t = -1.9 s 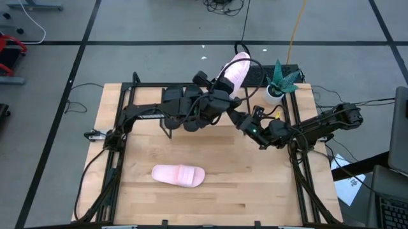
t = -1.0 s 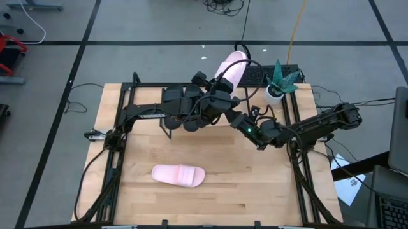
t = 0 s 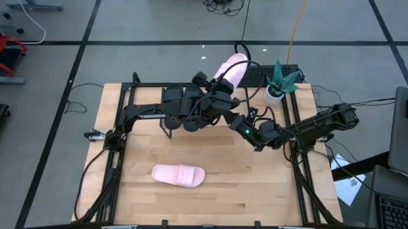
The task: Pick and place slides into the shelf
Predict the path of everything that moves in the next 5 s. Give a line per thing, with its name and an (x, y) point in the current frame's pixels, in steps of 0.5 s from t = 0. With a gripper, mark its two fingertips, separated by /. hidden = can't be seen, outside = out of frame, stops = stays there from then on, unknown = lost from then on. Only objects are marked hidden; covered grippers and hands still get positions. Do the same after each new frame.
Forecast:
robot's left gripper: (224, 74)/(224, 75) (224, 73)/(224, 74) (223, 70)/(223, 70) (223, 72)/(223, 72) (222, 73)/(222, 74) (221, 72)/(227, 77) (214, 73)/(221, 77) (209, 74)/(217, 77) (209, 76)/(217, 80) (200, 79)/(208, 83) (196, 91)/(204, 97)

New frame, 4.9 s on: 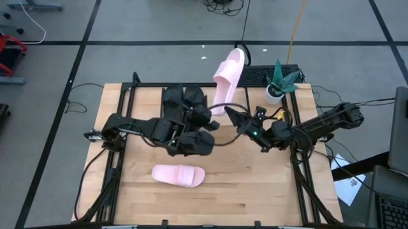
pink slide sandal: (227, 82) (227, 85) (223, 90) (218, 95) (216, 98) (218, 98) (222, 95) (225, 94) (226, 94) (233, 94) (237, 93)
robot's left gripper: (198, 89)/(206, 94) (182, 90)/(190, 94) (181, 94)/(189, 98) (184, 97)/(190, 102) (185, 103)/(191, 107) (198, 104)/(203, 108) (207, 116)/(212, 120) (210, 117)/(215, 120) (219, 120)/(224, 123) (224, 123)/(226, 125) (225, 123)/(225, 123)
robot's right gripper: (225, 108)/(225, 107) (228, 112)/(228, 112) (228, 121)/(228, 121) (231, 121)/(231, 121) (228, 126)/(227, 126) (234, 128)/(233, 128) (236, 124)/(236, 124) (237, 124)/(237, 124) (238, 124)/(238, 124) (237, 127)/(237, 127) (239, 130)/(235, 129)

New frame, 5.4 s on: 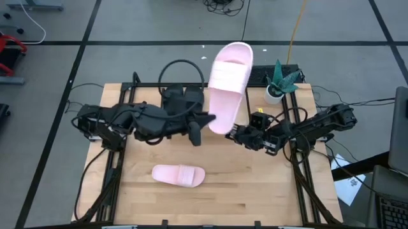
pink slide sandal: (229, 88) (218, 101) (214, 111) (216, 115) (219, 113) (221, 112) (219, 112) stops
robot's left gripper: (215, 115)/(215, 115) (191, 118)/(192, 118) (213, 133)/(213, 133) (209, 132)/(210, 132) (212, 128)/(213, 128) (219, 127)/(219, 127) (216, 127)/(217, 127) (215, 126)/(215, 126) (214, 126)/(215, 126) (213, 125)/(216, 124) (213, 127)/(219, 125)
robot's right gripper: (238, 136)/(234, 134) (245, 122)/(241, 120) (261, 115)/(258, 112) (259, 108)/(258, 105) (249, 110)/(248, 108) stops

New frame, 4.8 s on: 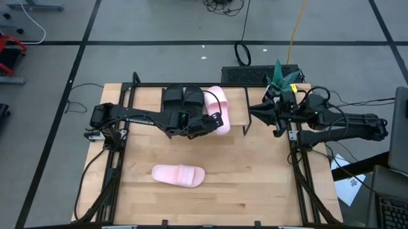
robot's left gripper: (213, 126)/(218, 124) (214, 131)/(220, 128) (220, 135)/(225, 132) (221, 142)/(227, 139) (212, 160)/(215, 157) (202, 169)/(207, 166) (197, 176)/(201, 174) (196, 176)/(200, 174) (193, 178)/(198, 176) stops
robot's right gripper: (250, 111)/(249, 108) (250, 111)/(249, 108) (250, 111)/(249, 108) (251, 110)/(250, 107) (244, 124)/(243, 122) (236, 135)/(236, 134) (231, 135)/(231, 134) (231, 131)/(231, 130) (232, 130)/(233, 127) (231, 131)/(232, 128) (236, 128)/(236, 125)

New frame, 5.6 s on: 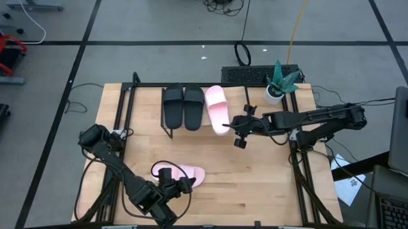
robot's right gripper: (231, 127)/(232, 124) (229, 127)/(229, 124) (227, 125)/(228, 122) (229, 125)/(230, 123) (228, 126)/(228, 123) (225, 128)/(225, 125) (226, 126)/(227, 123) (229, 111)/(230, 109) (228, 104)/(229, 101) stops

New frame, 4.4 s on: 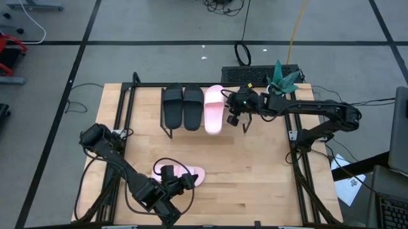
pink slide sandal: (178, 176) (178, 176) (178, 176) (178, 176) (178, 176) (178, 176) (178, 176) (179, 176) (187, 177) (201, 180) (201, 180)
robot's left gripper: (194, 177)/(198, 175) (194, 176)/(199, 174) (189, 180)/(195, 179) (176, 190)/(183, 191) (178, 183)/(185, 184) (183, 177)/(190, 178) (183, 180)/(190, 180) (175, 174)/(182, 174) (184, 178)/(191, 178) (203, 173)/(204, 173) (204, 181)/(205, 181)
robot's right gripper: (225, 106)/(226, 103) (224, 105)/(225, 103) (233, 105)/(234, 102) (235, 131)/(235, 127) (233, 139)/(232, 135) (238, 139)/(238, 135) (245, 136)/(244, 132) (245, 136)/(244, 132) (245, 136)/(244, 132) (245, 136)/(244, 132) (246, 141)/(246, 137)

